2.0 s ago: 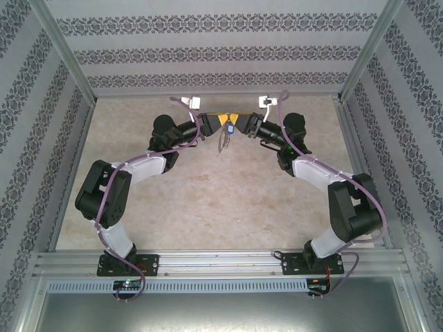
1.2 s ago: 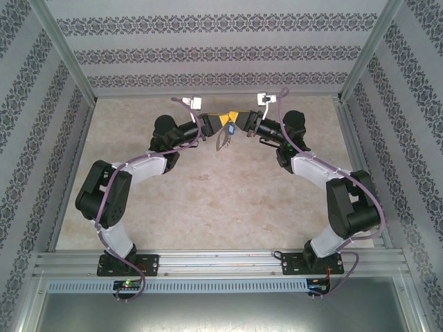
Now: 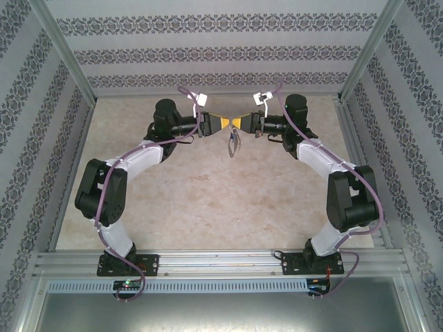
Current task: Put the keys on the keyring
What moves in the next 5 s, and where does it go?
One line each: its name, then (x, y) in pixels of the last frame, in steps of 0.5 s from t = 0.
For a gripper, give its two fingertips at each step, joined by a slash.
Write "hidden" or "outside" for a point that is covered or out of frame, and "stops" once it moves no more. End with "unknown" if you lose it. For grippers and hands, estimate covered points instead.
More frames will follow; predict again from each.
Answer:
metal keyring holder with rings: (233, 142) (232, 142) (231, 143) (232, 146) (231, 142) (230, 139) (228, 141) (223, 140) (219, 140) (220, 139) (221, 143)
robot's right gripper: (233, 122)/(233, 122) (233, 122)/(233, 122) (233, 122)/(233, 122) (239, 122)/(241, 121) (241, 140)/(247, 138) (233, 138)/(240, 135) (231, 134)/(232, 134) (223, 136)/(224, 136) (230, 131)/(230, 131) (220, 135)/(220, 135) (235, 139)/(238, 137)

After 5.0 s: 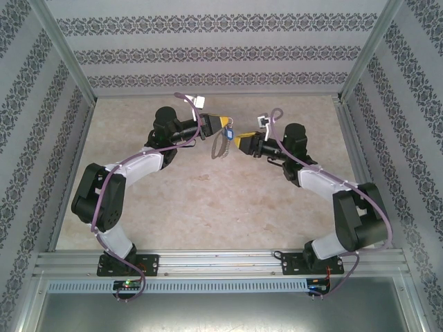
metal keyring holder with rings: (221, 143) (228, 138) (228, 138) (228, 137) (229, 137) (229, 138) (227, 141) stops
robot's left gripper: (227, 119)/(227, 119) (227, 119)/(227, 119) (228, 119)/(228, 119) (228, 119)/(228, 119) (228, 119)/(228, 119) (220, 113)/(223, 116) (223, 121)/(225, 123) (227, 125)/(229, 127) (229, 125)/(229, 125) (230, 124)/(230, 124) (227, 122)/(228, 122)
robot's right gripper: (235, 139)/(238, 137) (244, 130)/(247, 128) (234, 121)/(237, 120) (230, 120)/(231, 119) (232, 119)/(232, 119) (232, 119)/(232, 119) (230, 126)/(230, 126) (229, 126)/(229, 126) (230, 124)/(230, 124) (243, 124)/(245, 123) (238, 142)/(243, 140)

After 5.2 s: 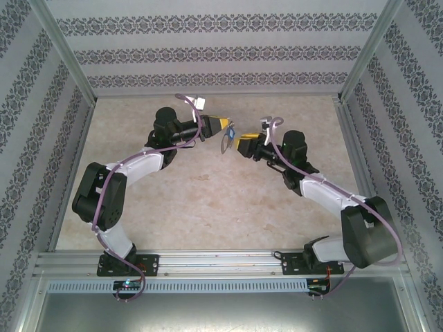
robot's right gripper: (236, 140)/(242, 137) (229, 132)/(233, 130) (228, 133)/(228, 133) (222, 133)/(222, 132) (237, 139)/(242, 136) (239, 122)/(243, 120) (233, 116)/(236, 116) (230, 118)/(232, 117) (231, 119)/(232, 118) (233, 119)/(233, 119) (232, 127)/(232, 126)

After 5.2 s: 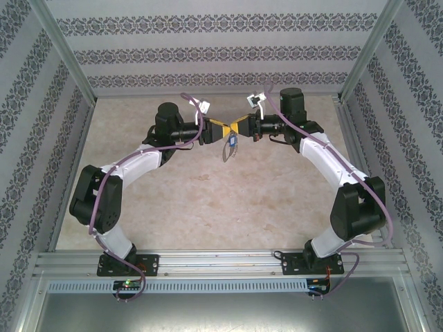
robot's right gripper: (232, 126)/(232, 126) (232, 125)/(232, 125) (232, 125)/(232, 124) (232, 124)/(232, 124) (232, 125)/(232, 125) (231, 126)/(232, 125) (237, 126)/(240, 124) (243, 125)/(246, 122) (249, 144)/(255, 142) (238, 148)/(245, 145) (232, 142)/(240, 138)

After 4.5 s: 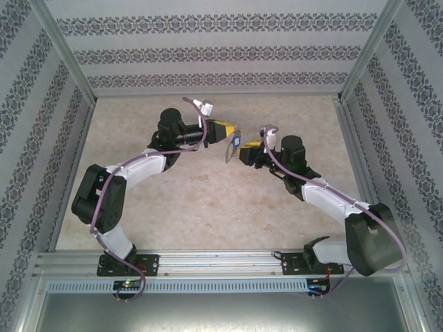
robot's right gripper: (238, 148)/(246, 145) (232, 142)/(240, 138) (231, 144)/(239, 139) (237, 149)/(245, 144) (233, 149)/(242, 143) (232, 143)/(237, 140) (235, 143)/(236, 142) (236, 146)/(239, 144) (237, 143)/(238, 143) (235, 145)/(241, 140) (236, 143)/(242, 140)

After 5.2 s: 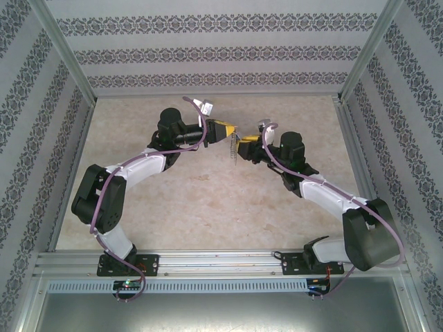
key with blue tag: (239, 137) (239, 138) (239, 138) (239, 139) (241, 136) (243, 132) (242, 130) stops
robot's right gripper: (236, 143)/(242, 139) (235, 138)/(237, 137) (240, 141)/(240, 141) (240, 143)/(240, 143) (243, 140)/(244, 140) (245, 136)/(245, 136) (239, 133)/(240, 133) (246, 131)/(246, 131) (239, 129)/(240, 129) (243, 129)/(243, 128) (244, 131)/(244, 130)

